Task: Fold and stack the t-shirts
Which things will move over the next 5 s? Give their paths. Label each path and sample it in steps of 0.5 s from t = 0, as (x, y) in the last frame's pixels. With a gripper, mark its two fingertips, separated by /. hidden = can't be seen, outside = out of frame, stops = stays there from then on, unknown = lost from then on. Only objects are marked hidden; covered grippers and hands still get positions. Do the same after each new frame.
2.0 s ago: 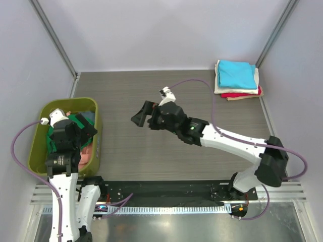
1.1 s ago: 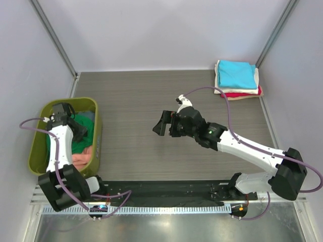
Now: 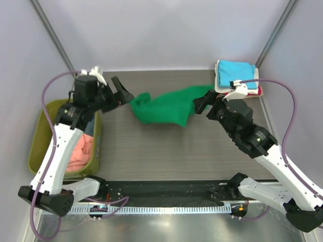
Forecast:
green t-shirt: (171, 106) (170, 121) (171, 123) (171, 122) (171, 121) (173, 122) (190, 132) (192, 134) (192, 134) (194, 132) (184, 119)
robot's left gripper: (118, 103)/(133, 96) (118, 131)/(133, 125) (151, 146)/(165, 144) (120, 123)/(136, 117) (98, 130)/(116, 123) (95, 132)/(113, 125) (111, 133)/(126, 127) (136, 158)/(151, 156) (146, 174)/(156, 175) (154, 171)/(154, 171) (137, 115)/(137, 115)
robot's right gripper: (195, 100)/(213, 103) (189, 125)/(207, 128) (203, 121)/(218, 129) (175, 143)/(190, 145) (162, 153)/(175, 153) (183, 144)/(184, 144) (226, 129)/(227, 130) (222, 135)/(222, 135) (222, 134)/(222, 134) (222, 133)/(223, 133) (234, 103)/(234, 103)

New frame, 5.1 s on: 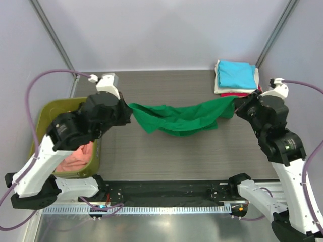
green t-shirt: (183, 117) (182, 119) (166, 125) (167, 132) (168, 132) (167, 128) (167, 122) (167, 122) (167, 122) (167, 122) (173, 116)
robot's left gripper: (132, 110)/(132, 110) (102, 81)/(102, 81) (116, 52)/(116, 52) (123, 101)/(134, 98) (123, 114)/(134, 110) (129, 113)/(138, 111) (128, 93)/(137, 90) (120, 124)/(131, 120) (124, 158)/(133, 154) (130, 155)/(135, 153) (139, 123)/(140, 123)
robot's right gripper: (236, 99)/(237, 99) (266, 88)/(266, 88) (223, 76)/(224, 76) (203, 88)/(220, 95) (188, 107)/(204, 112) (186, 104)/(200, 108) (181, 89)/(195, 94) (175, 102)/(190, 104) (182, 123)/(197, 126) stops

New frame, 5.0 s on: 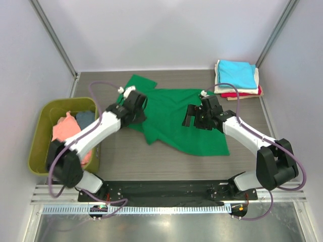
green t-shirt: (173, 116) (174, 115) (174, 115) (174, 115) (174, 115) (174, 115) (169, 119) (163, 123) stops
robot's left gripper: (141, 119)/(142, 119) (132, 133)/(141, 131) (140, 132)/(145, 131) (143, 129)/(147, 128) (144, 128)/(145, 127) (143, 126)/(143, 126) (124, 143)/(124, 143) (117, 163)/(117, 163) (125, 163)/(125, 163) (133, 150)/(133, 150) (135, 147)/(135, 147)
robot's right gripper: (183, 124)/(198, 127) (183, 125)/(198, 127) (181, 127)/(196, 129) (181, 127)/(196, 129) (180, 128)/(195, 130) (181, 128)/(195, 130) (185, 127)/(200, 130) (201, 134)/(214, 143) (211, 145)/(223, 156) (214, 151)/(226, 162) (218, 158)/(219, 158)

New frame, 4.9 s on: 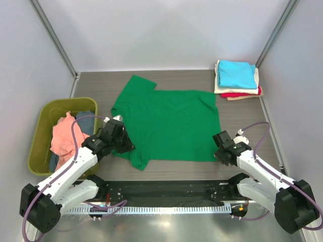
green t-shirt: (164, 125) (164, 124) (163, 117) (163, 113) (163, 112) (163, 111) (163, 110) (163, 110) (164, 110) (168, 111) (169, 111)
robot's left gripper: (134, 147)/(134, 147) (135, 137)/(135, 137) (129, 114)/(129, 114) (129, 102)/(129, 102) (124, 102)/(124, 102) (124, 92)/(124, 92) (116, 118)/(123, 115) (114, 136)/(121, 131) (113, 130)/(122, 124) stops
robot's right gripper: (219, 158)/(219, 158) (218, 152)/(218, 152) (213, 128)/(213, 128) (214, 119)/(214, 119) (216, 120)/(216, 120) (215, 118)/(215, 119) (214, 118)/(228, 128) (211, 127)/(223, 136) (219, 130)/(219, 131) (223, 130)/(224, 130) (226, 129)/(226, 130)

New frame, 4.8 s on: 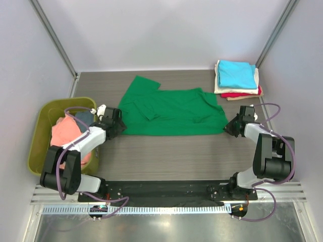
green t-shirt: (169, 111) (169, 111) (170, 115) (170, 119) (170, 120) (170, 120) (170, 120) (169, 121) (169, 123) (166, 123) (166, 123)
robot's left gripper: (115, 134)/(123, 128) (121, 131)/(125, 127) (123, 137)/(123, 137) (117, 144)/(124, 139) (127, 89)/(133, 87) (128, 88)/(134, 86) (135, 87)/(135, 87) (128, 95)/(128, 95) (113, 106)/(113, 106) (109, 106)/(109, 106) (111, 104)/(111, 104)
robot's right gripper: (225, 129)/(225, 130) (226, 129)/(226, 130) (230, 129)/(231, 130) (225, 128)/(235, 141) (220, 120)/(231, 131) (216, 123)/(229, 132) (216, 127)/(229, 136) (214, 102)/(227, 111) (201, 87)/(211, 92) (199, 85)/(208, 90) (199, 87)/(205, 89)

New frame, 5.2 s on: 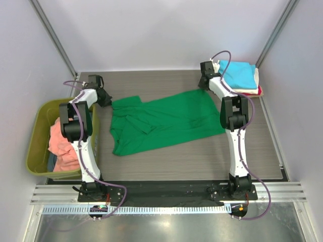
green t-shirt: (166, 123) (166, 122) (166, 122) (166, 125) (166, 128) (167, 131) (168, 130) (165, 131) (156, 133) (155, 136) (154, 136)
robot's left gripper: (111, 104)/(111, 104) (120, 97)/(120, 97) (123, 91)/(123, 91) (119, 103)/(119, 103) (117, 107)/(117, 107) (116, 123)/(116, 123) (116, 138)/(126, 133) (126, 140)/(133, 136) (143, 110)/(148, 107) (134, 80)/(144, 78) (105, 121)/(117, 119)
robot's right gripper: (203, 89)/(203, 89) (210, 91)/(210, 91) (212, 90)/(213, 91) (217, 98)/(217, 98) (220, 107)/(221, 107) (221, 108)/(222, 109) (220, 105)/(232, 114) (197, 116)/(210, 121) (152, 154)/(165, 155) (147, 139)/(164, 138) (148, 109)/(164, 108)

